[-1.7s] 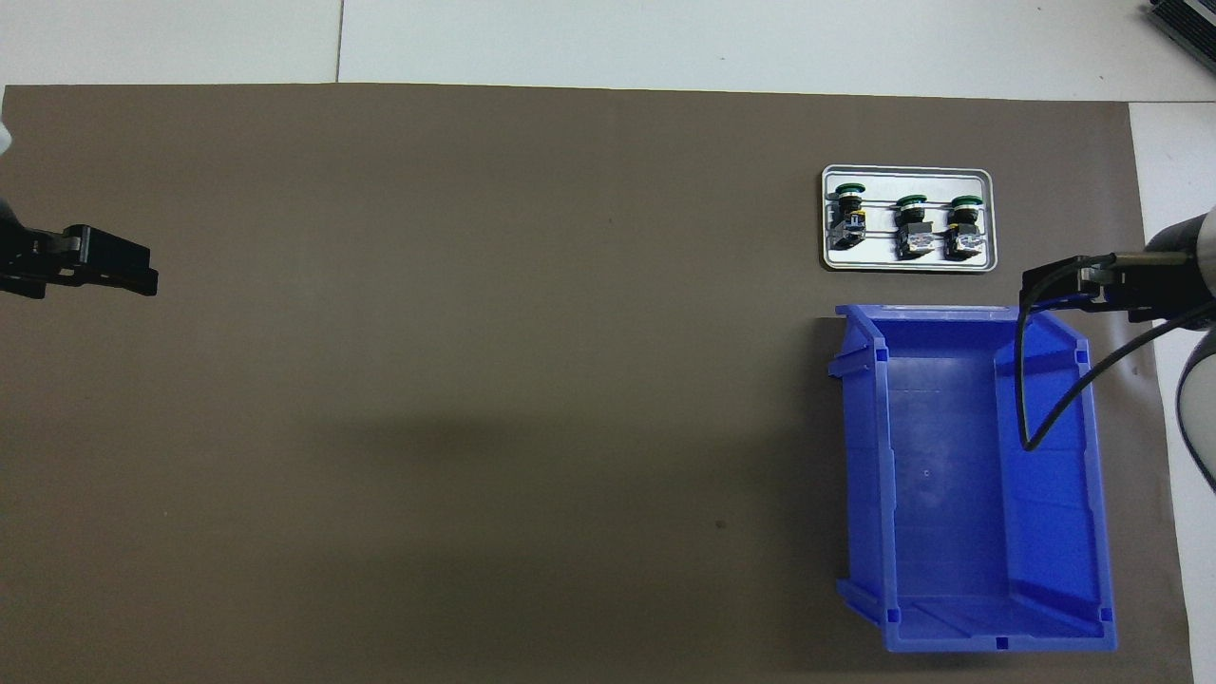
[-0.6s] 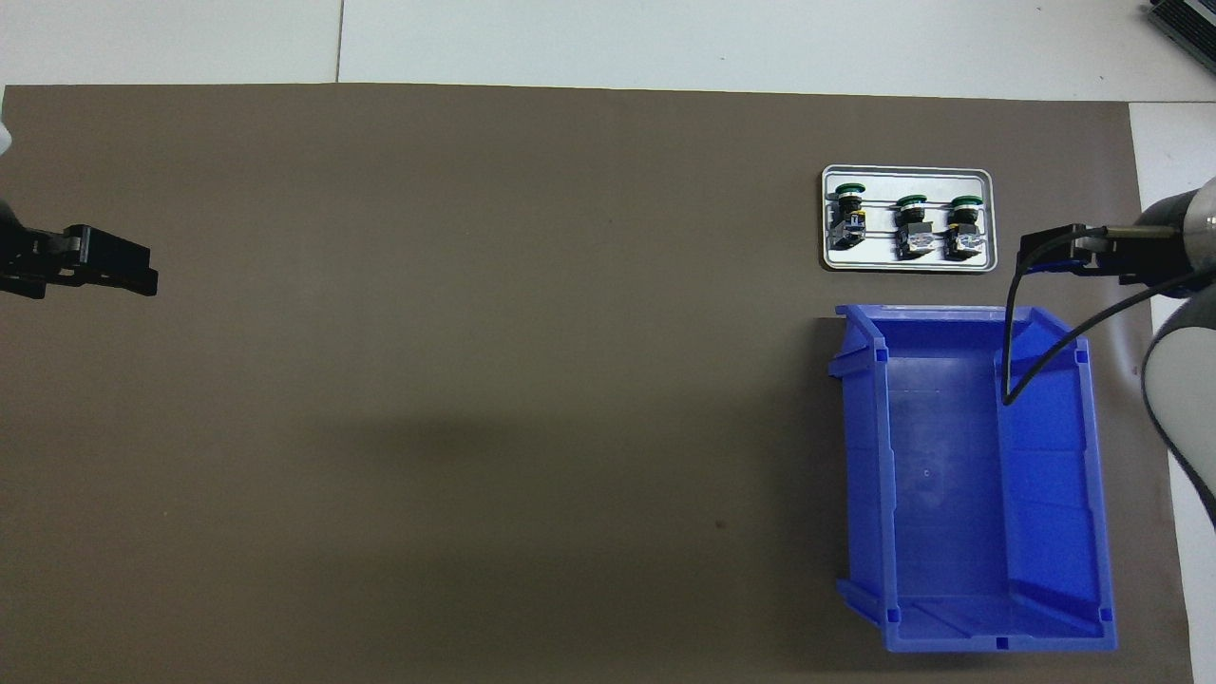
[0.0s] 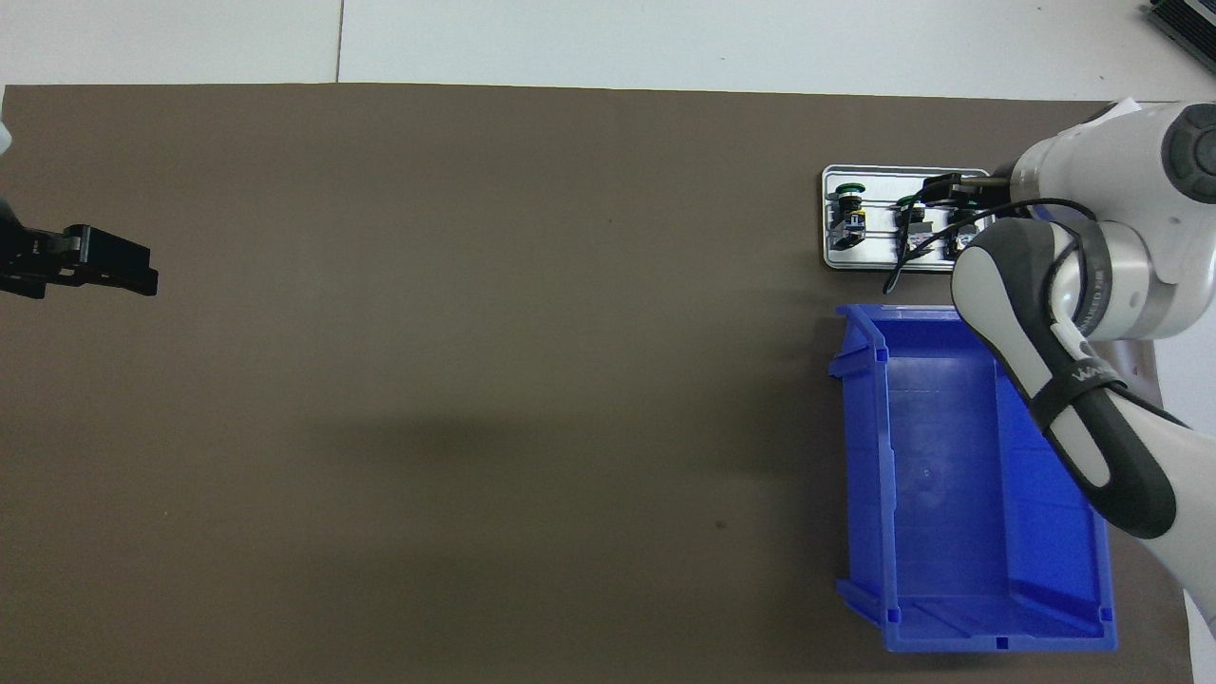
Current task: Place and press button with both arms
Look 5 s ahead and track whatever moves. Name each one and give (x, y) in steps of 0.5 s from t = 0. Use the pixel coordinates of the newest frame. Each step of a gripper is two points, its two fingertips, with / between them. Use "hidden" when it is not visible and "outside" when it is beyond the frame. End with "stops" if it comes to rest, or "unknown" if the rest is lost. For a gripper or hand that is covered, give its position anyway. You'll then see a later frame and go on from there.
green-capped push button: (914, 226) (914, 226) (914, 226) (912, 217) (916, 190) (931, 148) hidden (580, 317) (558, 342) (554, 351) (556, 355)
robot's left gripper: (143, 281)/(36, 285) (143, 281)/(36, 285) (143, 281)/(36, 285) (143, 281)/(36, 285) (143, 281)/(36, 285) (143, 281)/(36, 285) (153, 282)/(46, 285) (219, 291)/(114, 284) (240, 299)/(135, 288) (292, 295)/(190, 278) (433, 289)/(346, 260)
robot's right gripper: (1004, 214)/(932, 205) (957, 224)/(892, 220) (942, 224)/(893, 225) (924, 230)/(897, 230) (934, 200)/(907, 196) (899, 176)/(880, 151) (714, 234)/(710, 202) (593, 327)/(593, 296) (557, 361)/(555, 332) (565, 384)/(560, 317) (717, 306)/(688, 233)

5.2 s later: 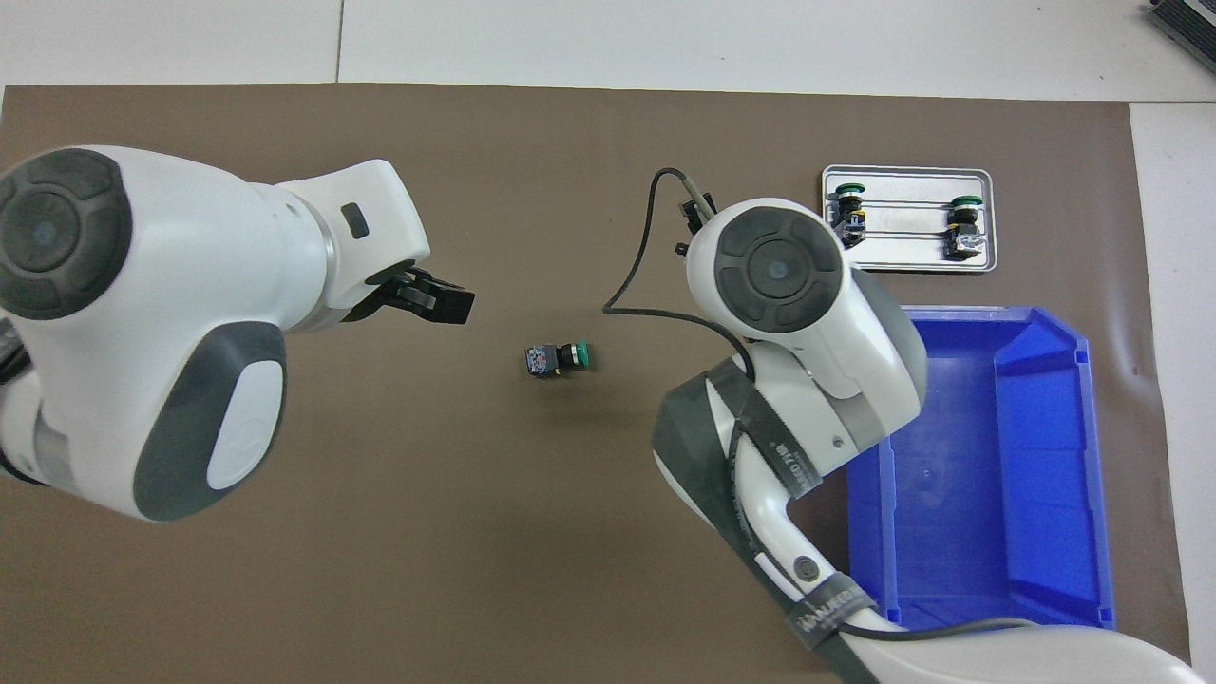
robot's left gripper: (493, 298)/(416, 257) (520, 340)/(479, 273) (573, 367)/(545, 304) (576, 366)/(552, 304) (581, 366)/(558, 305) (581, 366)/(558, 305) (584, 368)/(561, 307) (584, 369)/(564, 314) (584, 364)/(568, 320) (582, 358)/(568, 322) (578, 350)/(568, 323)
robot's right gripper: (795, 292)/(751, 221) (1009, 267)/(934, 213) (1144, 292)/(1043, 265) (1137, 295)/(1034, 270) (1181, 312)/(1070, 290) (1165, 313)/(1055, 298) stops

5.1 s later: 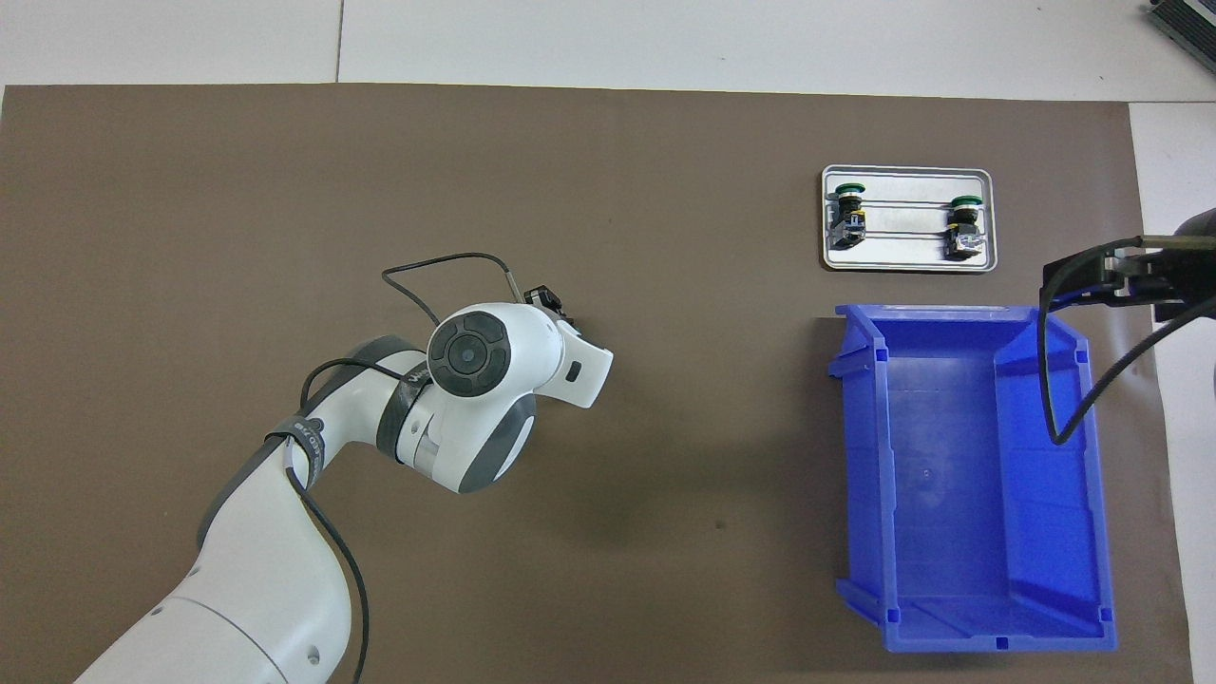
green-capped push button: hidden (559, 342) (558, 339) (555, 297) (542, 246) (465, 209) (393, 233) (394, 273) (400, 306) (413, 331) (401, 348)
robot's left gripper: (578, 350)/(568, 323) (577, 346)/(568, 324) (576, 340)/(567, 318) (577, 305)/(564, 284) (557, 245)/(540, 227) (487, 214)/(469, 196) (409, 245)/(397, 223) (406, 287)/(396, 266) (419, 314)/(411, 292) (441, 340)/(433, 318) (412, 356)/(405, 334)

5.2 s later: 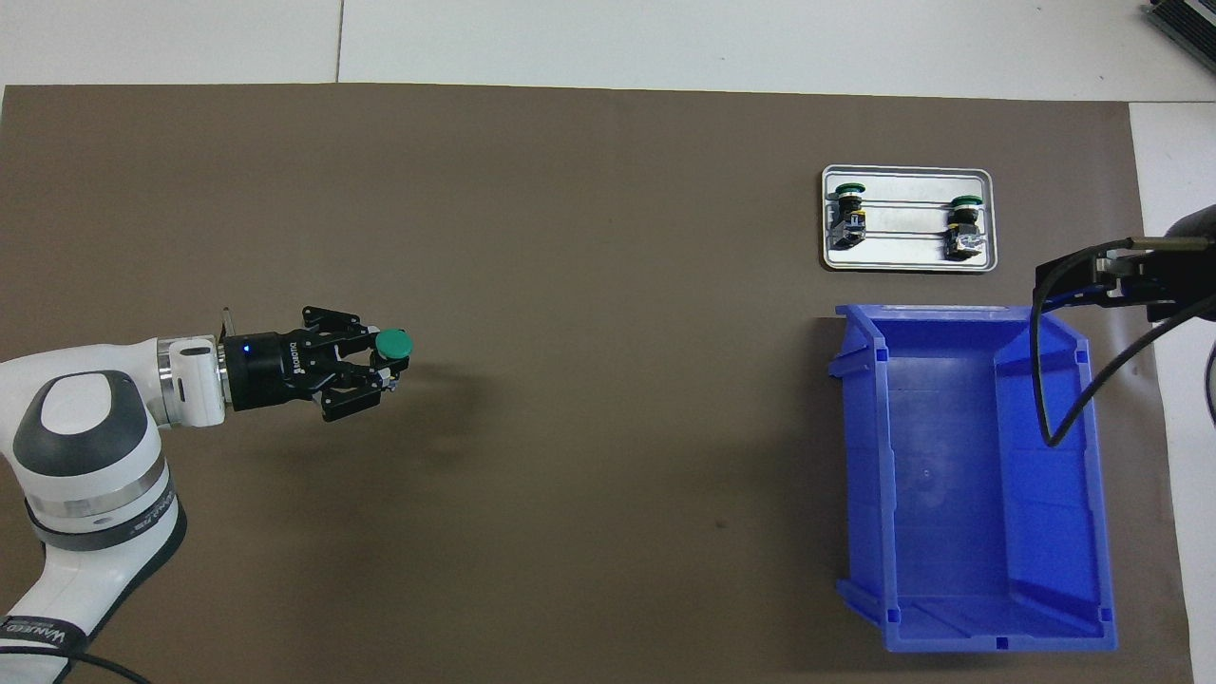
green-capped push button: (389, 353) (392, 359) (407, 346) (441, 328) (473, 322) (492, 326) (511, 331) (521, 336) (525, 341) stops
robot's left gripper: (409, 359)/(402, 337) (410, 363)/(403, 341) (423, 347)/(415, 324) (468, 329)/(460, 305) (493, 322)/(484, 299) (518, 327)/(510, 303) (529, 332)/(522, 308) (537, 339)/(531, 315) (541, 345)/(534, 321) stops

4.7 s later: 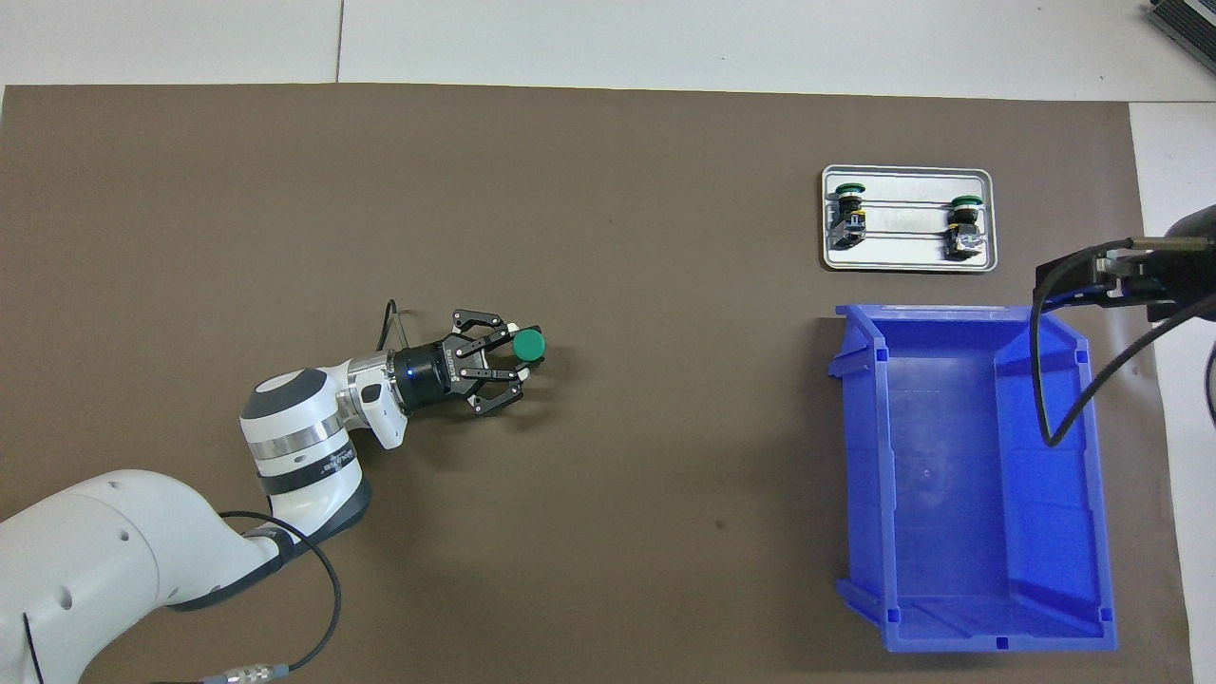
robot's left gripper: (544, 352)/(538, 328) (545, 353)/(539, 329) (546, 351)/(539, 327) (545, 351)/(539, 327) (547, 352)/(541, 328) (548, 352)/(541, 328) (548, 362)/(536, 320) (543, 375)/(526, 311) (535, 341)/(515, 278) (519, 320)/(505, 256) (480, 314)/(464, 255)

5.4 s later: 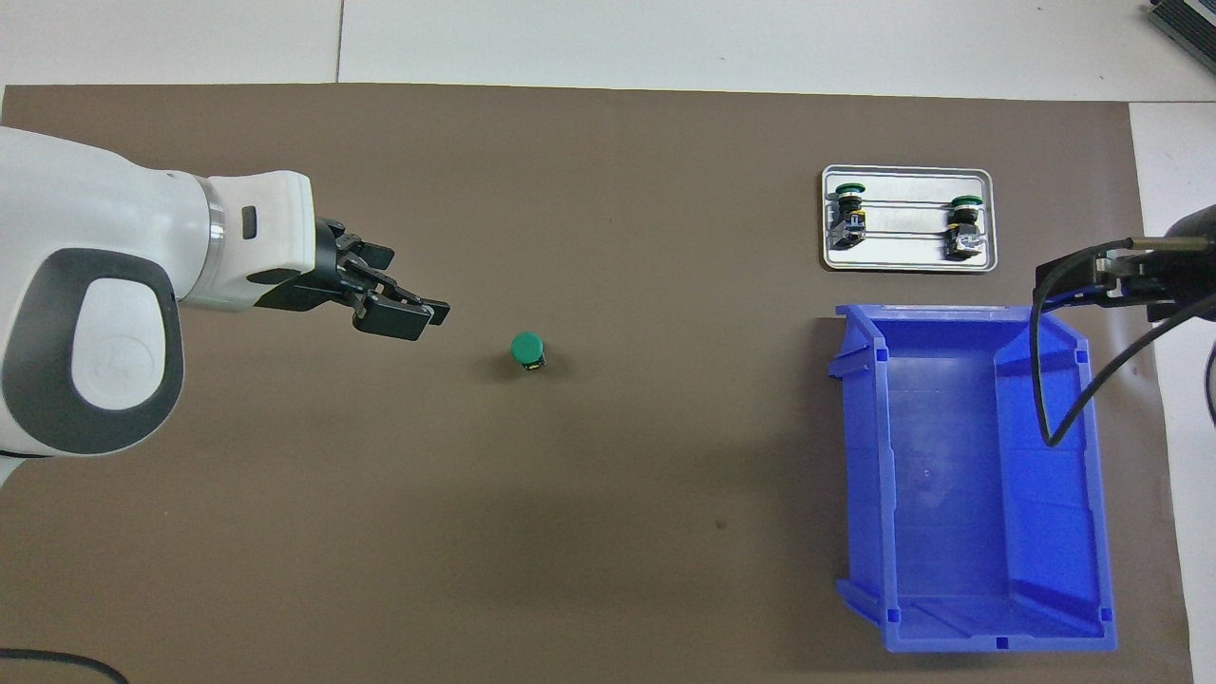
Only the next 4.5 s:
robot's left gripper: (440, 308)/(387, 259) (431, 365)/(358, 321) (503, 378)/(448, 365) (511, 333)/(511, 333) (522, 334)/(522, 334) (523, 335)/(522, 335) (527, 338)/(526, 338) (524, 328)/(524, 328) (429, 264)/(428, 264) (248, 289)/(247, 289)

